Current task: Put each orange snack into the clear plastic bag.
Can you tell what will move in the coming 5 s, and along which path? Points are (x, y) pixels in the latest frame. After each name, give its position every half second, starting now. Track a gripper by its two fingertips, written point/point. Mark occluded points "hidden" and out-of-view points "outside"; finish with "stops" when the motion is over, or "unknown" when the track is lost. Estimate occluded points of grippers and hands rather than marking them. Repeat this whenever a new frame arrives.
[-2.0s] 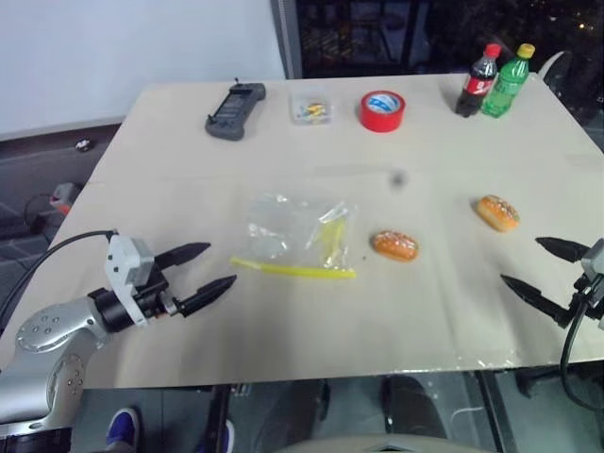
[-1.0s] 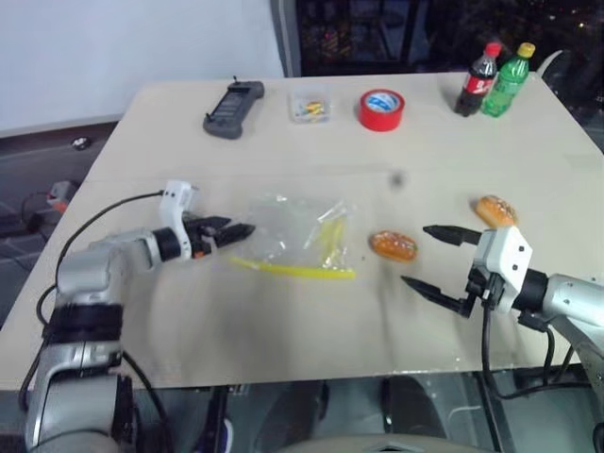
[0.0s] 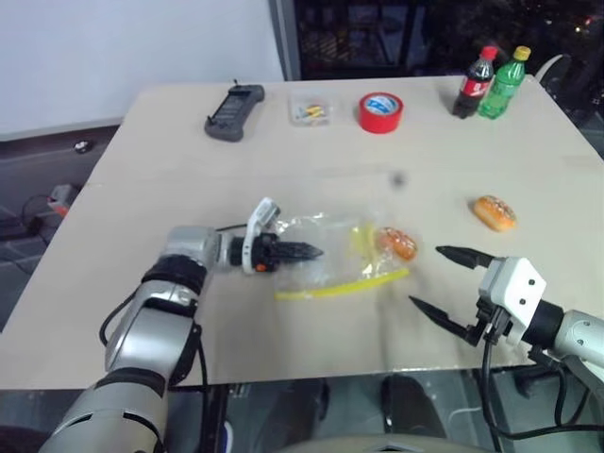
clear plastic bag with yellow zipper: (338, 253) (330, 242) (322, 232) (320, 207) (320, 183) (313, 183) (311, 179) (343, 179) (340, 181) (342, 181) (335, 177)
dark orange sesame bun: (396, 243) (392, 243) (388, 243) stops
light orange sesame bun: (494, 212) (491, 211) (488, 209) (486, 209) hidden hidden hidden hidden hidden (485, 207) (484, 206)
left gripper: (319, 252)/(324, 253) (316, 236)/(320, 237) (312, 219)/(316, 221) (297, 195)/(305, 203) (282, 187)/(305, 213) (307, 200)/(325, 225) (323, 202)/(327, 206) (298, 173)/(301, 176) (297, 169)/(300, 173) (297, 172)/(300, 176) (300, 179)/(303, 182)
right gripper: (435, 248)/(409, 296) (409, 235)/(394, 269) (383, 222)/(380, 241) (372, 188)/(376, 197) (377, 156)/(378, 162) (368, 155)/(369, 161) (364, 151)/(365, 157) (412, 163)/(400, 189) (431, 192)/(427, 196) (386, 191)/(383, 195) (375, 191)/(372, 195)

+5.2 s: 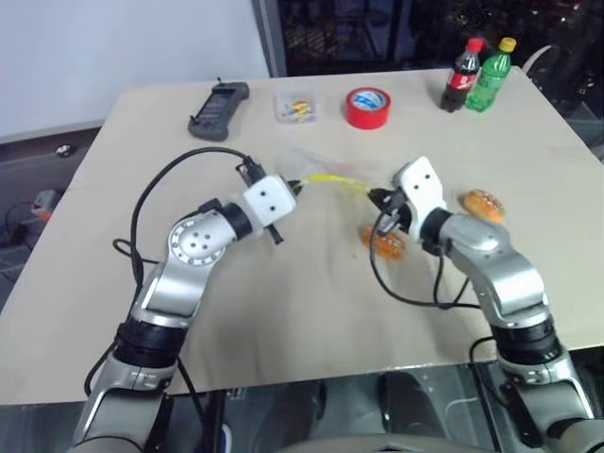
clear plastic bag with yellow zipper: (332, 176) (323, 176) (318, 176) (313, 176) (310, 180) (301, 184) (296, 189) (302, 192) (310, 196) (320, 194) (321, 194)
dark orange sesame bun: (383, 243) (382, 242) (381, 241) (379, 240) (380, 237) (368, 220) (348, 202) (339, 201) (329, 196) (337, 198) (338, 198)
light orange sesame bun: (483, 206) (482, 205) (480, 205) (478, 204) (478, 204) (478, 204) (477, 203) (476, 203) (475, 203) (474, 201) (470, 199)
left gripper: (301, 181)/(304, 185) (296, 187)/(299, 191) (286, 190)/(289, 194) (277, 193)/(279, 197) (276, 202)/(279, 206) (279, 209)/(281, 213) (282, 215)/(285, 219) (288, 221)/(290, 225) (294, 225)/(296, 229) (289, 213)/(292, 217) (291, 210)/(293, 213)
right gripper: (370, 191)/(367, 194) (366, 195)/(358, 209) (375, 201)/(361, 229) (385, 207)/(364, 248) (397, 223)/(377, 247) (377, 215)/(366, 228) (358, 198)/(348, 210) (349, 197)/(340, 209) (347, 194)/(334, 210) (406, 195)/(388, 215) (476, 190)/(464, 201)

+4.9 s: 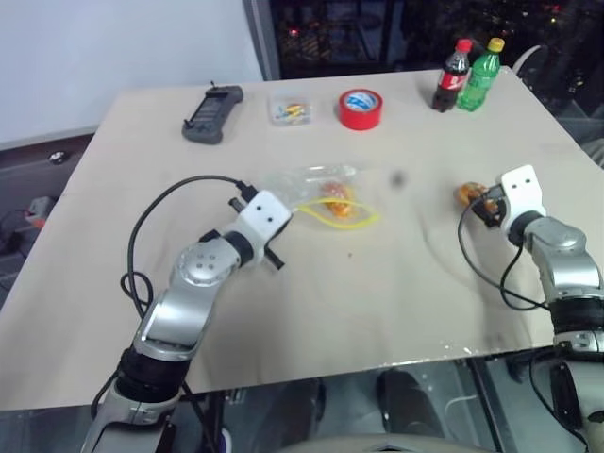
clear plastic bag with yellow zipper: (321, 194) (321, 194) (318, 196) (314, 200) (315, 200) (316, 201) (322, 194) (350, 170) (347, 208) stops
dark orange sesame bun: (338, 198) (337, 198) (340, 198) (336, 200) (327, 206) (327, 208) (337, 198) (376, 166) (370, 203) (363, 206) (362, 207)
light orange sesame bun: (476, 199) (445, 199) (358, 220) (329, 212) (314, 217) (313, 215) (321, 206) (345, 171) (343, 201) (339, 205) (338, 206)
left gripper: (291, 210)/(293, 213) (291, 210)/(293, 213) (296, 214)/(299, 217) (299, 230)/(302, 232) (292, 225)/(296, 228) (291, 221)/(295, 224) (295, 208)/(299, 211) (305, 158)/(308, 163) (310, 217)/(312, 222) (314, 214)/(316, 220) (314, 214)/(316, 220)
right gripper: (481, 191)/(469, 202) (453, 188)/(443, 195) (367, 210)/(358, 218) (344, 204)/(334, 213) (353, 205)/(335, 227) (374, 199)/(364, 221) (371, 188)/(372, 196) (416, 148)/(413, 161) (397, 216)/(387, 244) (332, 206)/(329, 235) (326, 207)/(324, 230)

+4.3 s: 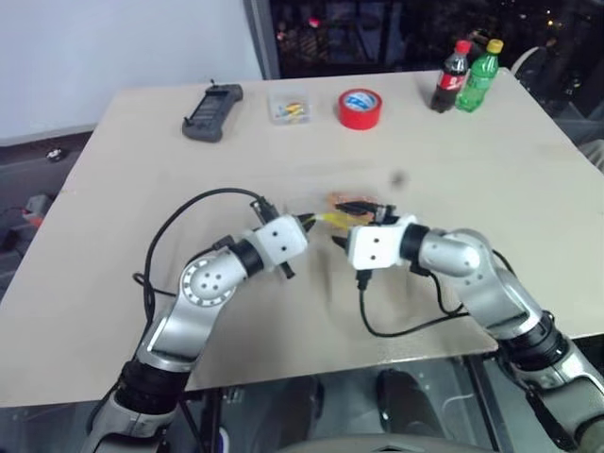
dark orange sesame bun: (363, 206) (363, 206) (362, 207) (361, 208) (361, 208) (361, 208) (361, 211) (353, 210) (346, 208) stops
light orange sesame bun: (340, 205) (339, 205) (338, 206) (337, 207) (337, 207) (337, 207) (340, 212) (333, 208) (326, 204) (324, 205) (326, 209)
left gripper: (314, 214)/(316, 220) (314, 214)/(316, 220) (314, 214)/(316, 220) (313, 214)/(316, 220) (313, 214)/(316, 220) (312, 214)/(315, 219) (314, 207)/(317, 211) (307, 193)/(310, 198) (299, 180)/(302, 185) (302, 180)/(305, 184) (303, 188)/(306, 193)
right gripper: (335, 206)/(331, 237) (328, 207)/(326, 232) (322, 208)/(320, 227) (316, 209)/(316, 223) (316, 213)/(317, 220) (315, 212)/(317, 219) (362, 201)/(363, 208) (371, 185)/(362, 206) (379, 170)/(360, 205) (354, 163)/(334, 201) (334, 175)/(321, 197)

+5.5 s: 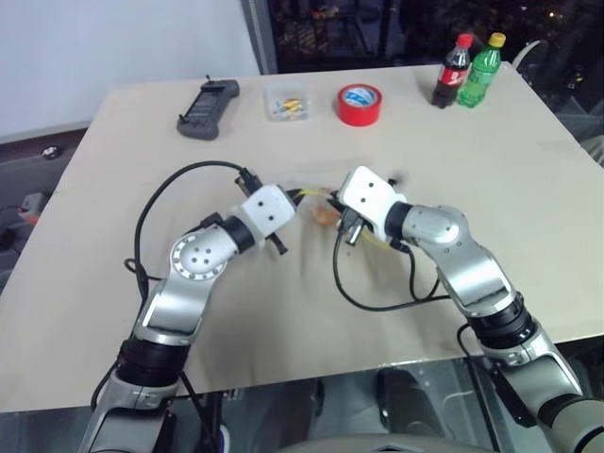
clear plastic bag with yellow zipper: (342, 210) (340, 210) (340, 210) (341, 210) (342, 210) (344, 189) (324, 156) (350, 132) (336, 153) (341, 157) (339, 158)
dark orange sesame bun: (345, 211) (344, 210) (344, 211) (345, 211) (345, 211) (349, 196) (322, 173) (351, 152) (334, 175) (340, 179) (338, 181)
light orange sesame bun: (327, 210) (326, 209) (326, 210) (326, 209) (327, 209) (323, 196) (304, 161) (333, 137) (323, 155) (325, 159) (322, 160)
left gripper: (301, 190)/(305, 194) (299, 191)/(303, 194) (300, 191)/(304, 195) (300, 191)/(303, 196) (300, 192)/(303, 196) (295, 166)/(298, 171) (297, 105)/(300, 109) (318, 79)/(323, 83) (322, 91)/(327, 96) (320, 97)/(325, 102) (318, 98)/(323, 103)
right gripper: (331, 193)/(327, 199) (327, 197)/(323, 205) (323, 194)/(320, 201) (325, 195)/(323, 201) (327, 195)/(326, 201) (389, 176)/(386, 181) (440, 120)/(425, 135) (447, 129)/(425, 151) (395, 167)/(377, 189) (379, 175)/(362, 196) (381, 164)/(363, 186)

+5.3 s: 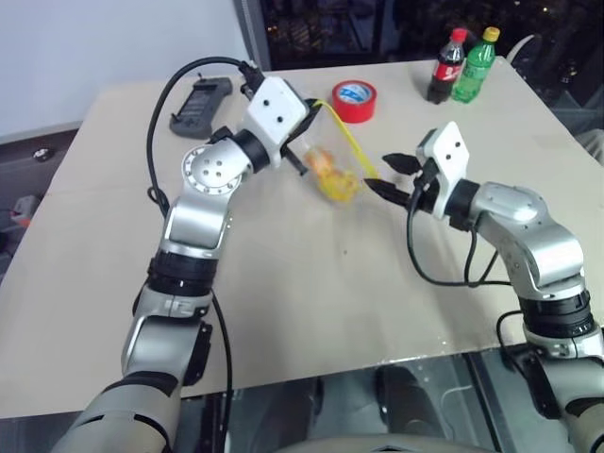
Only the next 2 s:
clear plastic bag with yellow zipper: (338, 159) (340, 159) (346, 165) (352, 196) (357, 222)
dark orange sesame bun: (336, 182) (339, 183) (352, 185) (368, 197) (381, 207)
light orange sesame bun: (320, 161) (322, 165) (329, 172) (344, 191) (356, 207)
left gripper: (317, 99)/(322, 104) (318, 100)/(322, 105) (313, 117)/(318, 125) (283, 187)/(297, 212) (260, 243)/(279, 281)
right gripper: (382, 158)/(363, 179) (380, 166)/(369, 179) (391, 175)/(384, 185) (434, 205)/(415, 229) (468, 229)/(441, 265)

